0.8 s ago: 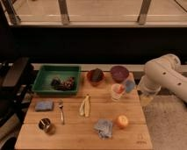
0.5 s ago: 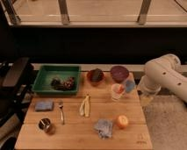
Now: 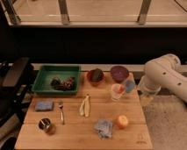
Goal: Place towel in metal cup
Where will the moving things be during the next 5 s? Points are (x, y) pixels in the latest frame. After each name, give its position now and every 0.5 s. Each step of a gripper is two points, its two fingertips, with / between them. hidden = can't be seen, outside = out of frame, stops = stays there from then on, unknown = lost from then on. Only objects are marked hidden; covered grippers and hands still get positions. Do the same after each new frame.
blue-grey towel: (104, 128) (104, 128) (104, 128) (104, 128) (104, 128) (104, 128) (104, 128) (104, 128) (104, 129) (102, 130) (98, 130)
robot's right gripper: (144, 107)/(139, 90) (144, 107)/(139, 90) (144, 107)/(139, 90) (144, 107)/(139, 90) (139, 111)/(133, 94) (128, 122)/(120, 103) (126, 125)/(118, 105) (114, 132)/(107, 113) (108, 136)/(103, 117) (105, 138)/(101, 125) (103, 130)/(103, 128)

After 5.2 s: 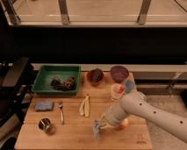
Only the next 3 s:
blue-grey towel: (97, 129) (91, 126) (85, 123) (77, 122) (54, 122) (39, 120) (38, 119)
robot's right gripper: (102, 126)/(101, 125) (90, 120)/(89, 118) (90, 120)/(89, 118) (82, 119)/(82, 117) (60, 117)/(59, 115) (37, 116)/(36, 115) (41, 119)/(34, 109)

